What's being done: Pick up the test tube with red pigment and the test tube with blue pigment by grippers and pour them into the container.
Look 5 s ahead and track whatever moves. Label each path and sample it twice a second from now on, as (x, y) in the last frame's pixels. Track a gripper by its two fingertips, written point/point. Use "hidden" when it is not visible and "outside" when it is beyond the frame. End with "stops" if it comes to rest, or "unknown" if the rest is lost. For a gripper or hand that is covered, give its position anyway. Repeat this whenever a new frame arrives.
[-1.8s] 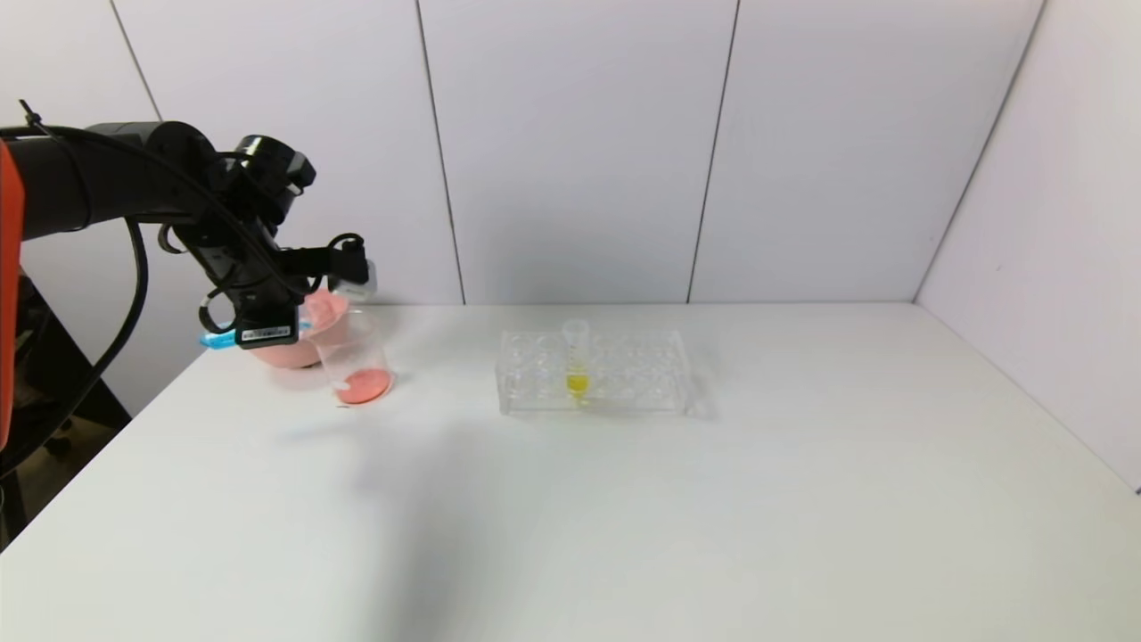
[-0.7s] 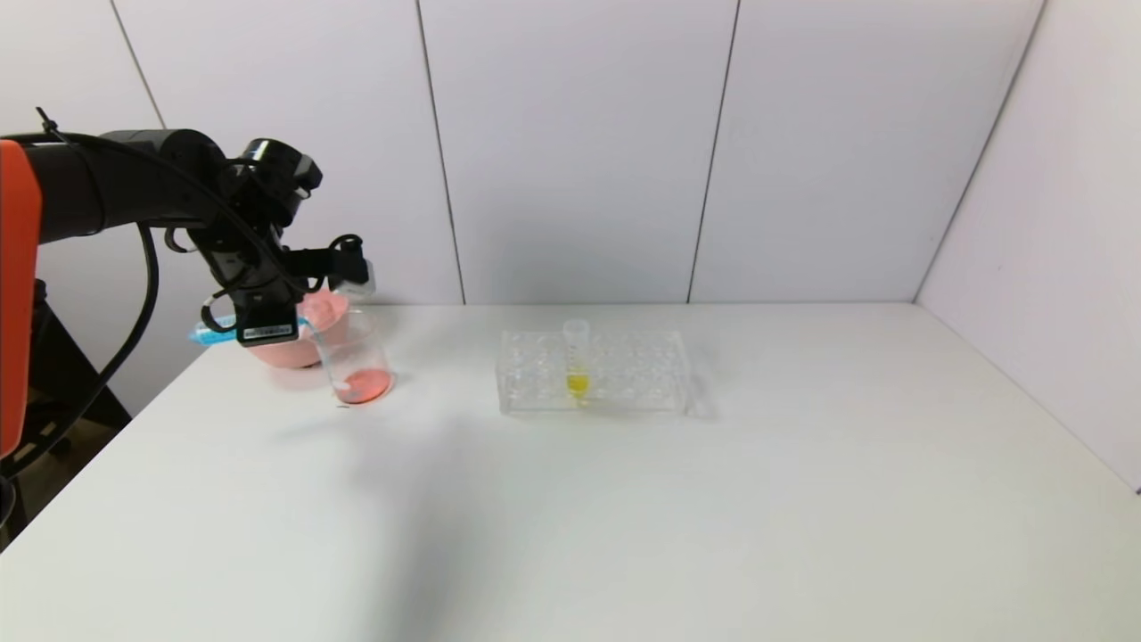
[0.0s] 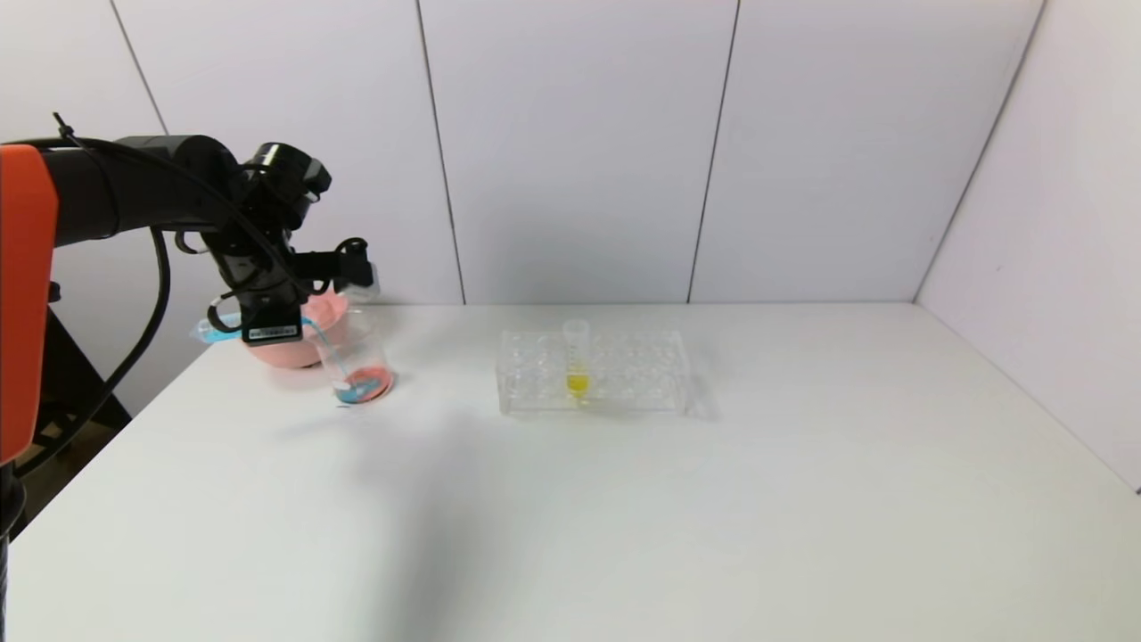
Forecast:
test tube with blue pigment: (253, 328) (253, 326) (253, 325) (257, 323) (261, 321) (264, 321) (265, 321) (269, 320) (281, 316) (283, 307) (283, 292)
robot's left gripper: (282, 313)/(284, 329) (283, 312)/(284, 329) (281, 310)/(282, 327) (282, 309)/(284, 326) (287, 308)/(288, 325) (289, 308)/(290, 325) (289, 308)/(291, 325) (293, 306)/(294, 323) (306, 296)/(310, 313) (312, 280)/(322, 294) (302, 262)/(319, 270)

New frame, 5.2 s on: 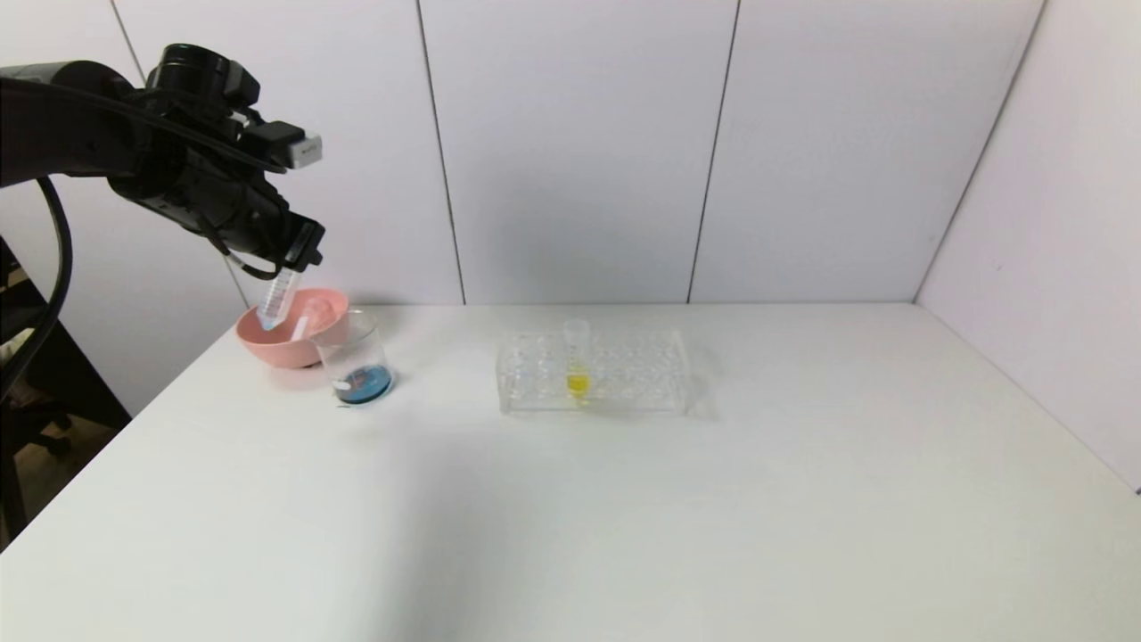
test tube with blue pigment: (283, 285) (285, 256) (294, 249) (300, 265) (289, 289) (284, 304) (287, 310) (290, 313) stops
robot's left gripper: (295, 248)/(313, 254) (287, 222)/(305, 222) (298, 202)/(315, 202) (294, 228)/(310, 229) (277, 256)/(294, 256) (273, 274)/(289, 274) (266, 279)/(294, 279) (240, 271)/(309, 270) (175, 166)/(262, 170) (30, 58)/(127, 79) outside

